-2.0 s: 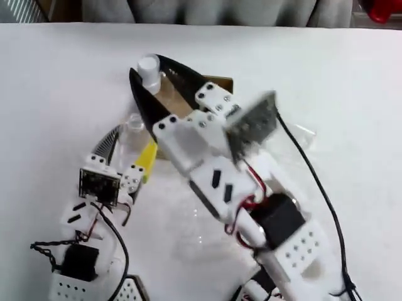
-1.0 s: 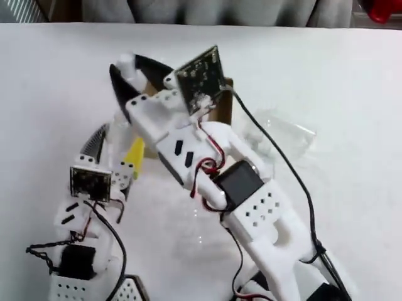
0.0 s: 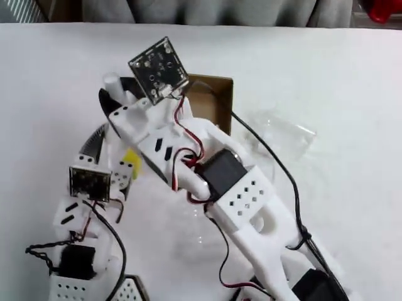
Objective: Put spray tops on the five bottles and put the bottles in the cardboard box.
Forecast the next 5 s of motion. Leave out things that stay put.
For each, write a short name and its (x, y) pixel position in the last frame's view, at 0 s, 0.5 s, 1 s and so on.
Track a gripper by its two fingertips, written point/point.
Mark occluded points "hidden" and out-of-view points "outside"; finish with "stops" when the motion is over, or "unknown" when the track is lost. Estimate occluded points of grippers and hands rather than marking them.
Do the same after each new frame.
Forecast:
clear plastic bottle: (117, 144) (117, 144) (117, 144) (117, 144) (118, 144) (119, 143) (118, 143) (118, 143) (117, 142) (117, 140) (122, 129)
white spray top: (117, 90) (128, 98) (118, 95) (122, 98) (125, 100) (124, 107) (118, 109) (120, 107) (116, 106) (112, 105) (119, 93)
left gripper: (107, 123)/(143, 130) (107, 123)/(143, 130) (107, 123)/(143, 130) (107, 123)/(143, 130) (107, 123)/(143, 130) (107, 123)/(143, 130) (106, 123)/(142, 130) (106, 123)/(142, 129) (106, 122)/(142, 126) (104, 120)/(139, 123) (110, 116)/(143, 119)
right gripper: (101, 88)/(120, 77) (106, 92)/(132, 76) (102, 87)/(117, 78) (109, 91)/(124, 82) (111, 90)/(124, 82) (135, 70)/(143, 68) (128, 83)/(136, 79) (136, 76)/(145, 72) (164, 100)/(173, 96) (187, 145)/(195, 141) (182, 179)/(190, 174)

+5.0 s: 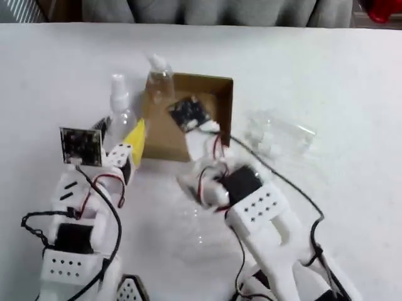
clear plastic bottle: (122, 129) (121, 125) (124, 132) (127, 136) (129, 137) (131, 136) (133, 134) (137, 125) (142, 114) (148, 103) (151, 104)
white spray top: (119, 93) (114, 89) (116, 96) (118, 102) (120, 108) (122, 112) (125, 116) (130, 107) (137, 94) (143, 81) (147, 81)
left gripper: (110, 116)/(143, 119) (110, 113)/(143, 111) (112, 118)/(147, 118) (113, 122)/(149, 123) (114, 123)/(151, 124) (115, 122)/(154, 124) (117, 121)/(156, 124) (122, 113)/(159, 115) (128, 103)/(162, 104) (134, 93)/(165, 93) (137, 94)/(168, 94)
right gripper: (182, 179)/(190, 174) (139, 195)/(145, 190) (136, 190)/(143, 181) (135, 185)/(143, 173) (141, 179)/(150, 167) (152, 170)/(160, 163) (164, 162)/(169, 158) (176, 154)/(181, 151) (188, 146)/(193, 143) (200, 137)/(205, 136) (200, 137)/(205, 136)

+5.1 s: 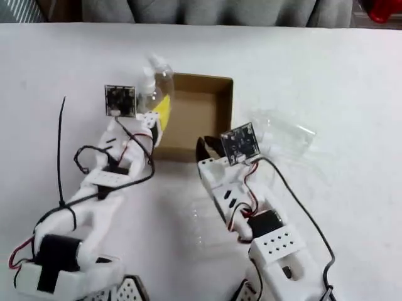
clear plastic bottle: (151, 104) (155, 107) (155, 107) (155, 107) (155, 107) (155, 115) (157, 120) stops
white spray top: (148, 81) (153, 83) (153, 84) (153, 84) (153, 84) (153, 90) (158, 94) stops
left gripper: (138, 94)/(168, 95) (141, 96)/(170, 98) (142, 97)/(171, 98) (142, 97)/(171, 99) (142, 97)/(171, 100) (139, 98)/(175, 106) (139, 98)/(182, 108) (135, 100)/(179, 112) (131, 108)/(175, 122) (119, 129)/(159, 145) (98, 155)/(124, 169)

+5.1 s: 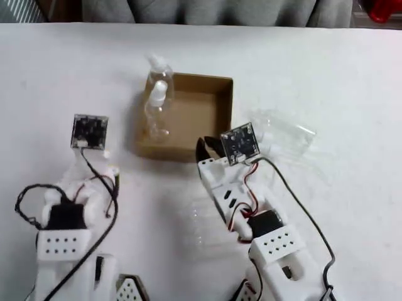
clear plastic bottle: (211, 211) (211, 211) (211, 211) (211, 211) (211, 211) (211, 210) (207, 208) (198, 202) (190, 197) stops
clear plastic bottle: (214, 241) (214, 241) (214, 241) (214, 241) (214, 241) (216, 242) (221, 246) stops
left gripper: (94, 160)/(117, 174) (94, 179)/(116, 191) (92, 186)/(111, 189) stops
right gripper: (200, 137)/(205, 136) (211, 137)/(216, 136) (238, 137)/(244, 135) (224, 185)/(227, 173) (210, 224)/(210, 203) (202, 227)/(198, 199) (200, 224)/(198, 198) (188, 213)/(200, 193) (181, 202)/(204, 186) (205, 192)/(224, 180) (265, 199)/(278, 194)

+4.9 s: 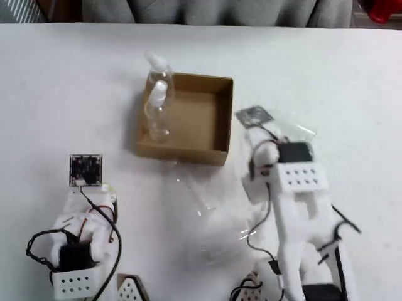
clear plastic bottle: (189, 196) (189, 196) (189, 196) (189, 196) (189, 196) (189, 196) (189, 196) (189, 196) (153, 197) (141, 201) (143, 203)
left gripper: (92, 186)/(111, 188) (92, 185)/(111, 187) (93, 182)/(111, 184) (94, 176)/(116, 181) (141, 169)/(165, 172) (164, 171)/(204, 169) (170, 178)/(214, 173) (170, 179)/(205, 173) (148, 183)/(176, 189) (141, 184)/(168, 196) (139, 187)/(178, 201)
right gripper: (259, 193)/(273, 187) (284, 218)/(296, 214) (286, 223)/(298, 219) (286, 223)/(297, 219) (285, 223)/(296, 219) stops

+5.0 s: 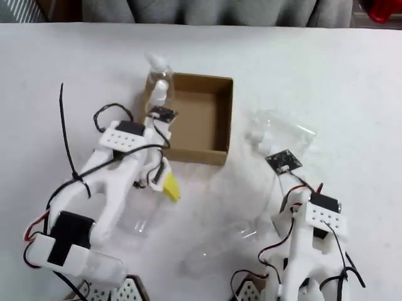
clear plastic bottle: (143, 203) (143, 203) (143, 202) (141, 201) (136, 199) (130, 194) (129, 193) stops
left gripper: (139, 187)/(178, 201) (140, 186)/(178, 199) (142, 186)/(175, 201) (141, 185)/(167, 199) (137, 182)/(164, 195) (130, 177)/(159, 188) (129, 176)/(158, 186) stops
right gripper: (282, 224)/(293, 220) (282, 224)/(293, 220) (282, 224)/(293, 220) (282, 224)/(293, 220) (284, 221)/(295, 217) (288, 206)/(298, 201) (282, 187)/(288, 177) (276, 168)/(278, 152) (275, 164)/(277, 146) (276, 163)/(278, 144) (276, 162)/(279, 143)

